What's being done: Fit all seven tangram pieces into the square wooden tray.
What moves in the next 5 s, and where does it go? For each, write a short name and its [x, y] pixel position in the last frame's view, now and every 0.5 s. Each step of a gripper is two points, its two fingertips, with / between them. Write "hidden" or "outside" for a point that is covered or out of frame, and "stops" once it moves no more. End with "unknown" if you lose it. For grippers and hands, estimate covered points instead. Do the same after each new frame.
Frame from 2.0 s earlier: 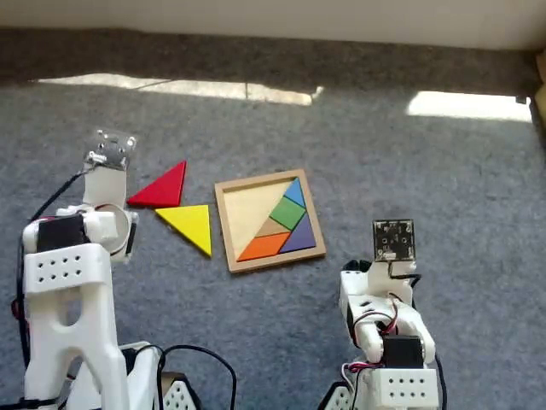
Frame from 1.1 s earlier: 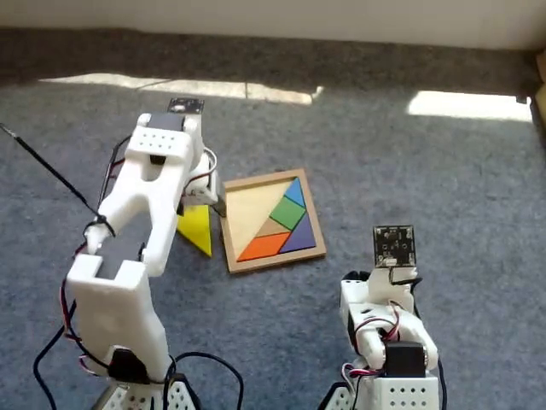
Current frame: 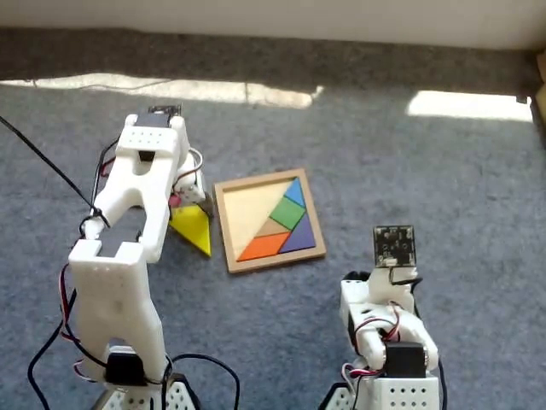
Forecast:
yellow triangle: [191, 224] [188, 227] [182, 231] [173, 229] [169, 227] [169, 224] [169, 221] [167, 222] [165, 224] [164, 225] [164, 230]
left gripper: [159, 214]/[212, 217] [154, 222]/[208, 225] [152, 230]/[203, 232] [151, 237]/[198, 232] [150, 239]/[197, 225] [147, 238]/[198, 212] [145, 237]/[200, 200] [144, 234]/[194, 207] [144, 231]/[188, 215] [142, 228]/[182, 220] [135, 223]/[172, 219]

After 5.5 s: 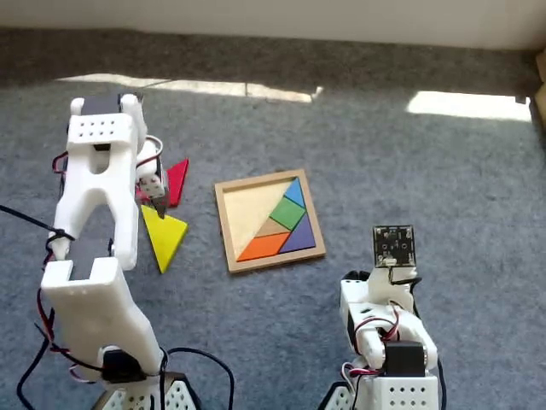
red triangle: [165, 188] [165, 188] [169, 176] [170, 168] [171, 160] [171, 160] [174, 154] [182, 133] [185, 126] [185, 141] [185, 156]
yellow triangle: [164, 234] [164, 234] [165, 208] [167, 200] [169, 191] [169, 191] [168, 186] [162, 160] [159, 148] [151, 156] [143, 164]
left gripper: [128, 218]/[163, 218] [139, 244]/[195, 234] [160, 234]/[186, 237] [149, 222]/[195, 219] [138, 210]/[203, 201] [136, 201]/[201, 191] [138, 193]/[195, 185] [152, 183]/[173, 185] [140, 174]/[151, 174] [146, 169]/[158, 170] [152, 163]/[164, 165]

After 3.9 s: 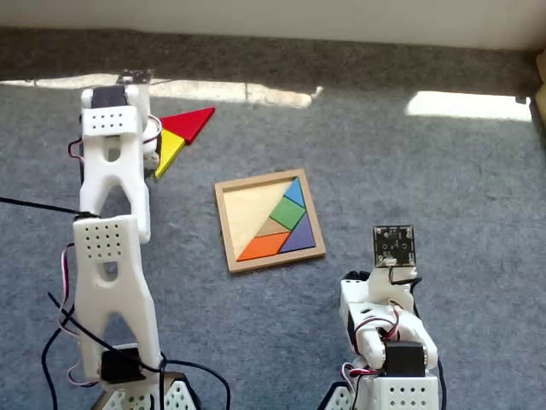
red triangle: [185, 123] [185, 138] [185, 153] [185, 172] [185, 205] [189, 216] [188, 216] [187, 213] [186, 211] [186, 214] [194, 215]
yellow triangle: [160, 146] [152, 154] [145, 162] [137, 171] [130, 181] [125, 184] stops
left gripper: [139, 175]/[150, 175] [145, 170]/[157, 171] [151, 164]/[163, 166] [158, 165]/[170, 168] [165, 193]/[179, 195] [173, 212]/[196, 223] [165, 211]/[209, 237] [168, 210]/[203, 231] [172, 209]/[196, 225] [172, 208]/[192, 222] [179, 206]/[196, 219]

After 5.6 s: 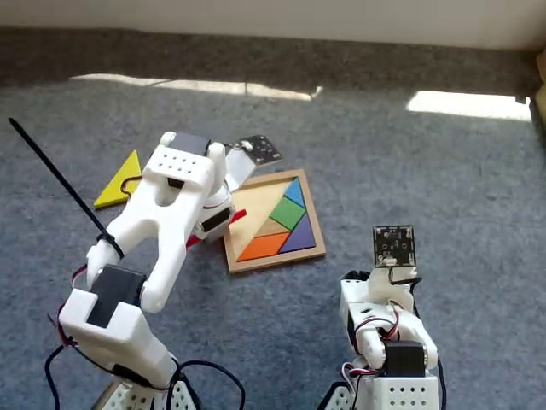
red triangle: [207, 225] [198, 214] [209, 193] [226, 198] [244, 206] [252, 204] [253, 202] [253, 203] [249, 203] [244, 202] [240, 201]
left gripper: [195, 215]/[211, 233] [187, 207]/[202, 225] [198, 186]/[213, 204] [215, 190]/[230, 207] [233, 199]/[249, 216] [243, 198]/[261, 215] [243, 192]/[261, 209] [240, 195]/[260, 216] [240, 196]/[258, 216] [241, 196]/[257, 211] [211, 169]/[224, 179]

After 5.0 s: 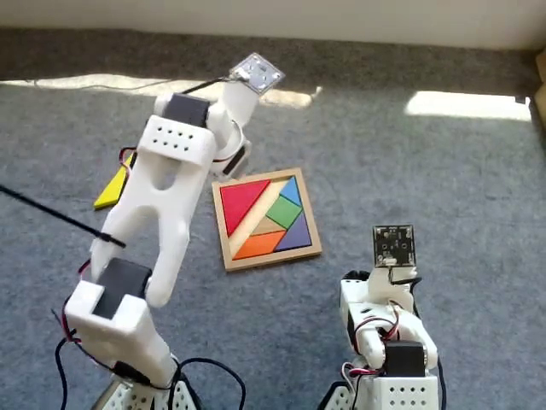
red triangle: [240, 201] [240, 201] [240, 201] [240, 201] [240, 201] [239, 198] [225, 190] [217, 187] [217, 189] [217, 192] [219, 197]
square wooden tangram tray: [266, 220] [266, 220] [266, 220] [266, 220] [266, 220] [263, 217] [255, 213] [251, 210] stops
left gripper: [211, 169]/[224, 179] [128, 205]/[141, 209] [98, 261]/[109, 261] [96, 275]/[107, 273] [96, 275]/[107, 273] [96, 275]/[107, 273] [96, 275]/[107, 273] [94, 276]/[105, 274] [89, 277]/[100, 275] [85, 278]/[96, 276] [82, 279]/[93, 276]
right gripper: [352, 273]/[363, 272] [360, 263]/[370, 261] [314, 243]/[329, 233] [258, 239]/[292, 203] [239, 219]/[277, 179] [233, 224]/[266, 181] [222, 185]/[263, 153] [212, 168]/[257, 142] [204, 183]/[246, 154] [196, 199]/[236, 167] [196, 207]/[235, 175]

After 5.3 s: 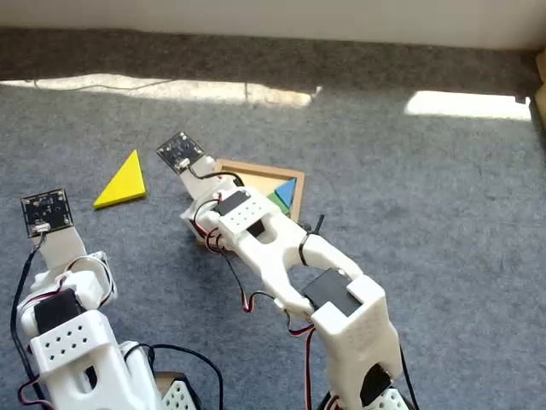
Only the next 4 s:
red triangle: [220, 201] [234, 205] [245, 208] [253, 211] [257, 213] [262, 206] stops
square wooden tangram tray: [251, 210] [260, 203] [270, 198] [277, 197] stops
right gripper: [198, 212]/[235, 180] [212, 208]/[251, 181] [224, 209]/[263, 183] [232, 214]/[270, 188] [237, 218]/[275, 191] [241, 205]/[280, 179] [252, 209]/[289, 183] [262, 213]/[298, 186] [273, 217]/[307, 190]

